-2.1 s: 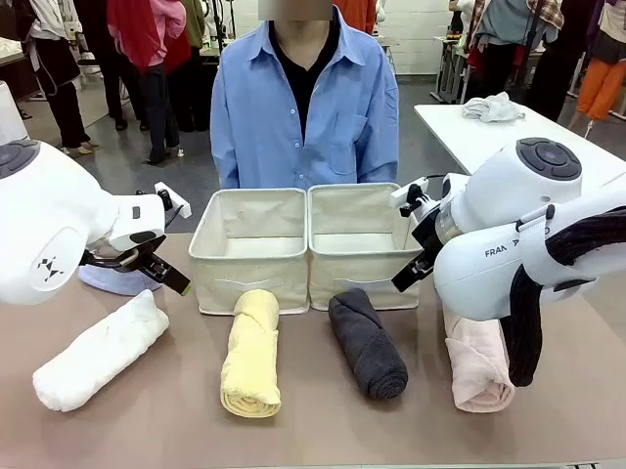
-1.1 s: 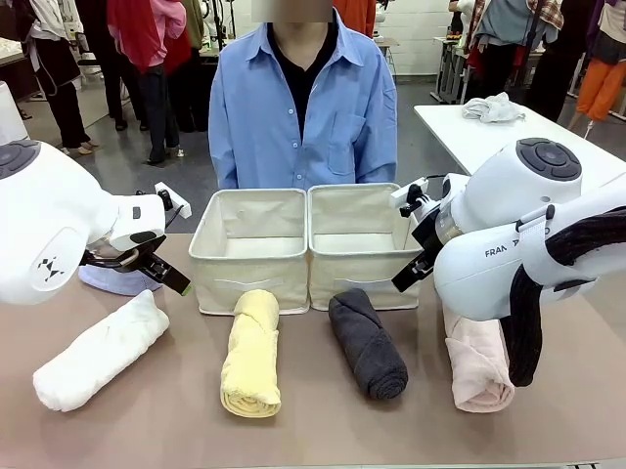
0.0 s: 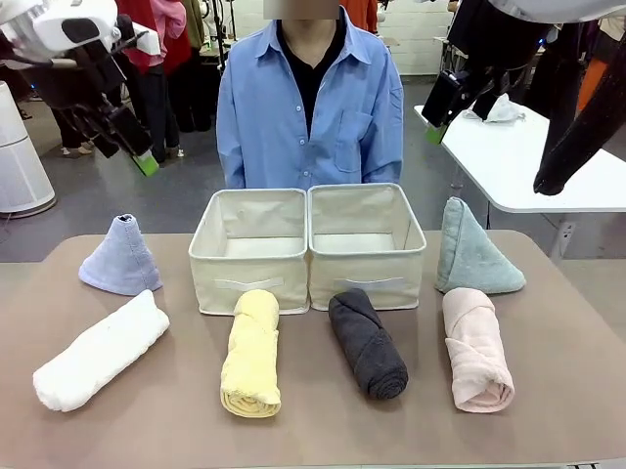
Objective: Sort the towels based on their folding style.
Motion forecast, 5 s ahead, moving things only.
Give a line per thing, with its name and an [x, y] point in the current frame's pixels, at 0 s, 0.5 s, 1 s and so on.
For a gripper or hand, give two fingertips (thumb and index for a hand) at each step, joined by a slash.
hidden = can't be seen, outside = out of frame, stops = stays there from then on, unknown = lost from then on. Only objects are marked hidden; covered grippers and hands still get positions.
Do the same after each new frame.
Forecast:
robot's left gripper: [152, 173]/[116, 156] [153, 187]/[118, 170] [117, 160]/[92, 151] [35, 148]/[35, 148] [18, 152]/[21, 155] outside outside outside outside stops
robot's right gripper: [477, 117]/[432, 140] [476, 117]/[431, 140] [510, 121]/[475, 132] [581, 141]/[570, 138] [592, 143]/[581, 139] [617, 155]/outside stops

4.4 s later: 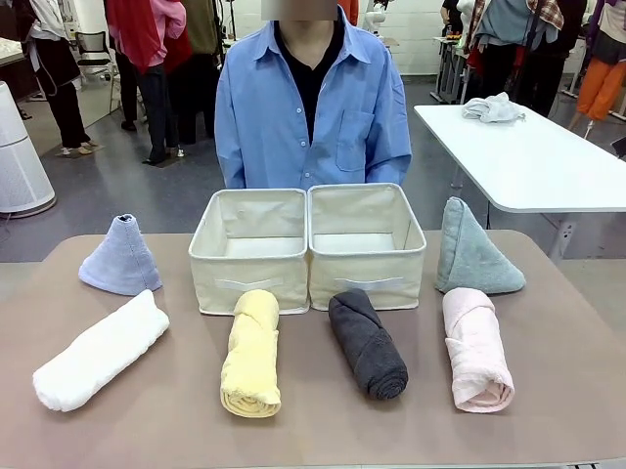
dark gray rolled towel: [368, 343] [368, 343] [368, 343] [368, 343] [368, 343] [371, 328] [372, 285] [359, 167] [359, 206] [354, 229] [354, 230]
hand on the right: outside outside outside [339, 183]/[370, 228] [344, 290]/[398, 319] [347, 324]/[412, 349] [351, 272]/[400, 299] [360, 140]/[345, 160] [348, 191]/[333, 210] [337, 221]/[327, 245] [332, 228]/[343, 249]
robot's left gripper: outside outside outside outside outside outside outside outside [27, 158]/[54, 137] [83, 197]/[110, 176] [84, 201]/[111, 180]

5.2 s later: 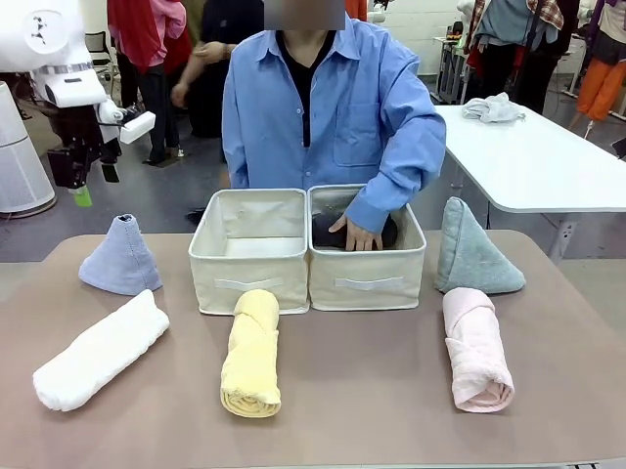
white rolled towel: [101, 352] [101, 352] [101, 352] [101, 352] [101, 352] [101, 352] [101, 352] [101, 352] [102, 352] [106, 292] [172, 201]
lavender-blue triangular folded towel: [120, 260] [120, 260] [120, 260] [116, 250] [111, 241] [107, 232] [93, 174] [12, 223] hidden hidden hidden
hand on the left: outside outside outside outside outside outside [283, 146]/[284, 158] [178, 253]/[125, 269] [131, 328]/[70, 331] [134, 291]/[82, 288] [198, 201]/[169, 200]
robot's left gripper: [87, 208]/[114, 187] [108, 240]/[135, 217] [134, 251]/[140, 245] [135, 244]/[137, 243] [131, 246]/[136, 242] [117, 219]/[122, 215] [96, 153]/[101, 149] [7, 200]/[16, 195] outside outside outside

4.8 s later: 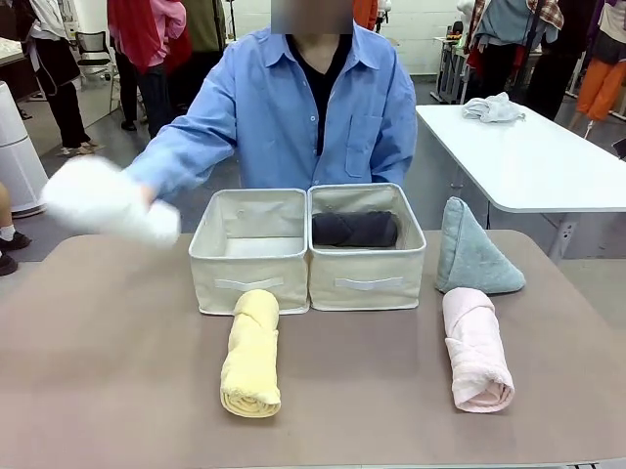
white rolled towel: [111, 202] [264, 199] [358, 205] [361, 223] [358, 237] [357, 245] stops
lavender-blue triangular folded towel: hidden hidden [23, 225] [55, 202] [54, 200] [58, 199] [67, 198] [111, 191] [165, 183] [197, 180] [210, 182]
hand on the left: [147, 206]/[103, 200] [274, 193]/[267, 199] [353, 193]/[367, 208] [356, 210]/[369, 228] [357, 227]/[371, 244] [370, 237]/[377, 253] [400, 236]/[389, 253] [376, 246]/[361, 256] [376, 249]/[360, 256] [377, 227]/[369, 240] [352, 192]/[354, 207]
robot's left gripper: outside outside outside/[2, 172] [54, 183]/[61, 177] [47, 177]/[55, 171] [47, 177]/[55, 171] [65, 178]/[73, 172] [105, 174]/[113, 169] [171, 163]/[178, 157] [211, 163]/[217, 158] [229, 169]/[235, 164]

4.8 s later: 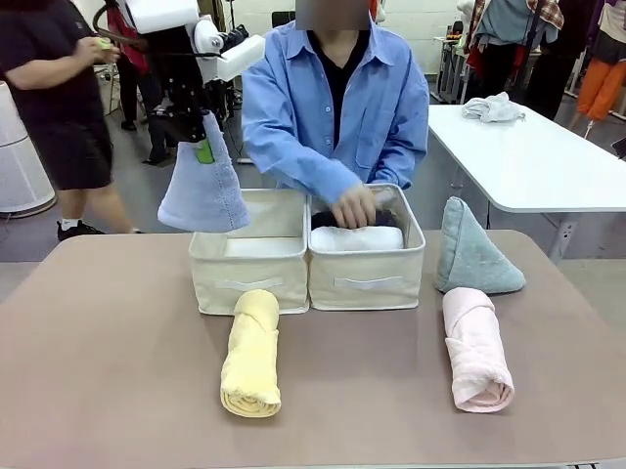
lavender-blue triangular folded towel: [203, 181] [220, 183] [234, 187] [241, 201] [258, 219] [269, 227] [265, 236] [261, 244] [264, 248] stops
hand on the left: [370, 206]/[373, 224] [325, 171]/[325, 182] [289, 143]/[287, 150] [294, 144]/[292, 151] [310, 145]/[309, 153] [326, 147]/[326, 153] [322, 139]/[323, 145] [319, 131]/[320, 137] [316, 129]/[317, 135] stops
robot's left gripper: [210, 162]/[216, 157] [251, 177]/[256, 172] [245, 169]/[250, 163] [254, 183]/[257, 178] [282, 198]/[283, 194] [290, 209]/[292, 204] [275, 242]/[277, 238] [271, 246]/[278, 235] [266, 246]/[281, 225] stops

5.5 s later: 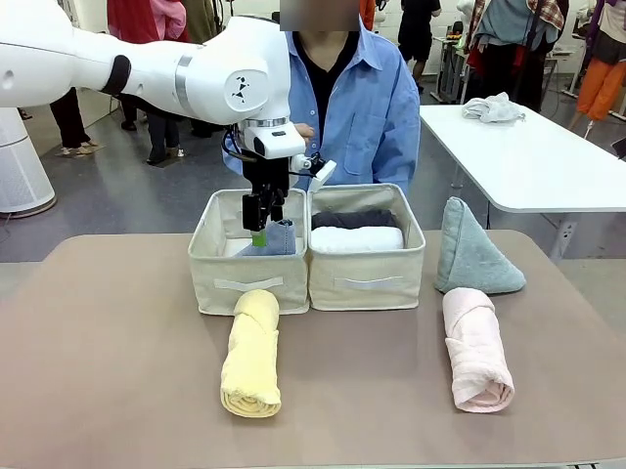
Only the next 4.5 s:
yellow rolled towel: [251, 355] [251, 355] [251, 355] [251, 355] [248, 338] [232, 256] [216, 174] [308, 193] [362, 218] [361, 249]
hand on the left: [312, 129]/[313, 135] [308, 129]/[308, 135] [282, 167]/[271, 178] [259, 275]/[219, 297] [265, 326]/[211, 359] [253, 254]/[209, 286] [240, 181]/[207, 214] [321, 186]/[320, 209] [369, 202]/[384, 219] [367, 237]/[376, 249]
robot's left gripper: [261, 246]/[278, 224] [217, 210]/[242, 186] [5, 202]/[30, 167] outside/[16, 188] outside/[3, 181] outside outside stops
robot's right gripper: [618, 153]/outside [618, 153]/outside [619, 153]/outside [619, 153]/outside [619, 153]/outside [619, 153]/outside [619, 153]/outside [619, 151]/outside [552, 159]/[551, 173] [511, 188]/[512, 202]

